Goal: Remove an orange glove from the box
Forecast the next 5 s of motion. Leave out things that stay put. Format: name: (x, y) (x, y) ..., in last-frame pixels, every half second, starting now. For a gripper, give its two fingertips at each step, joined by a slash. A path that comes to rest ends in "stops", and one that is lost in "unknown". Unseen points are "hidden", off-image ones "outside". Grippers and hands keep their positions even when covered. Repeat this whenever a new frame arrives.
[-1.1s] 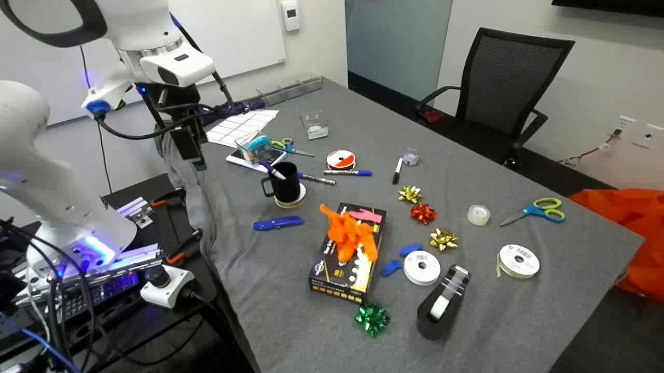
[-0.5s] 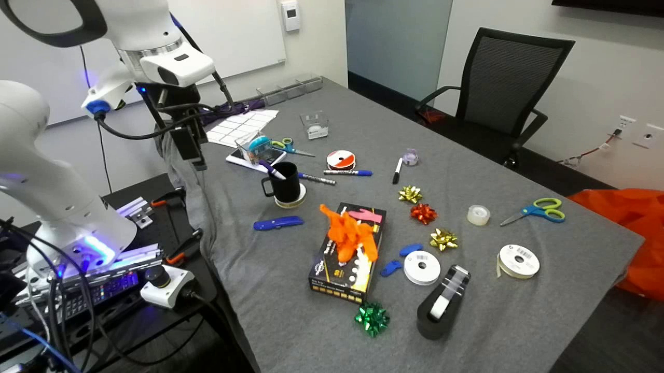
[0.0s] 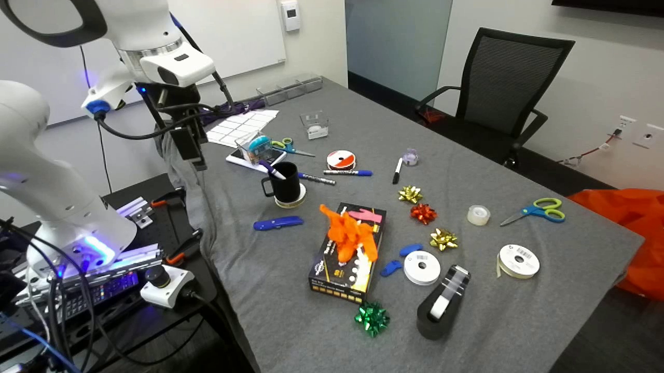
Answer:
gripper: (203, 167)/(203, 143) (205, 163)/(207, 139) (232, 143)/(240, 117) (247, 139)/(255, 113) (257, 154)/(267, 126) (297, 193)/(307, 162) (314, 216)/(329, 187) (318, 227)/(336, 200) (327, 215)/(336, 201) (330, 222)/(344, 200) (337, 231)/(351, 207)

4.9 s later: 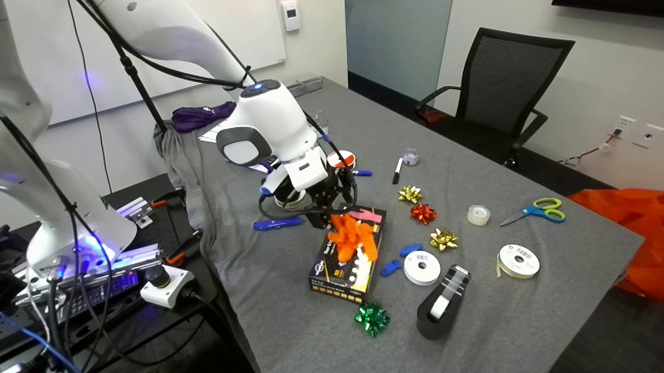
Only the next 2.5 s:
orange glove: (352, 234) (354, 237) (352, 235) (351, 232) (307, 200) (284, 220)
gripper: (335, 231)/(351, 205) (345, 231)/(352, 219) (349, 230)/(350, 229) (338, 222)/(338, 221) (308, 178)/(308, 177) (287, 195)/(287, 194)

